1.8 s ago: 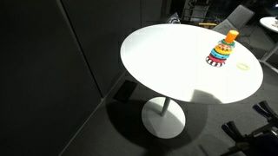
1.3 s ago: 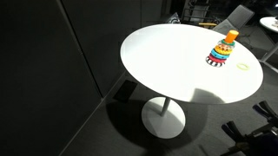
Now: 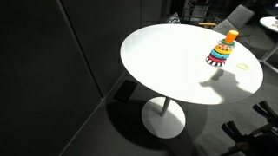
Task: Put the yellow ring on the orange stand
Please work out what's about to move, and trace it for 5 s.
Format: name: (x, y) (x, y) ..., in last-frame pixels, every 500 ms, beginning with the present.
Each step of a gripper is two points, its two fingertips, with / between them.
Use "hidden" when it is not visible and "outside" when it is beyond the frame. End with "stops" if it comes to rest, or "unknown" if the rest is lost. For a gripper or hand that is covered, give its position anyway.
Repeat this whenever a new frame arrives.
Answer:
gripper: outside outside outside outside outside outside/(271, 13) (276, 23)/(260, 22) (270, 35)/(256, 35) (273, 41)/(260, 43) (272, 41)/(260, 43) (271, 49)/(257, 50)

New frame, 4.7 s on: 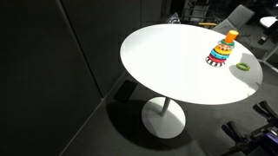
yellow-green ring: (243, 67) (243, 67) (243, 67) (243, 67) (243, 67) (243, 67) (243, 67) (244, 62) (246, 55) (247, 47) (248, 36)
gripper: (272, 43)/(259, 44) (266, 53)/(253, 55) (254, 58)/(242, 60) (249, 60)/(237, 62) (247, 62)/(236, 65) (247, 63)/(236, 66) (247, 63)/(236, 66) (245, 64)/(237, 67) (245, 62)/(237, 64) (249, 48)/(240, 50) (250, 34)/(240, 36)

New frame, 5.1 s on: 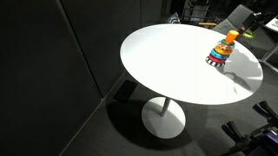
yellow-green ring: (248, 34) (246, 25) (242, 27) (238, 30) (234, 33) (233, 35) (231, 37) (227, 42) stops
gripper: (250, 32)/(240, 34) (247, 24)/(237, 24) (244, 26)/(234, 25) (240, 30)/(230, 29) (235, 32)/(227, 30) (235, 34)/(226, 32) (236, 33)/(226, 33) (237, 33)/(225, 32) (245, 32)/(233, 31) (267, 26)/(253, 27) outside/(276, 19)

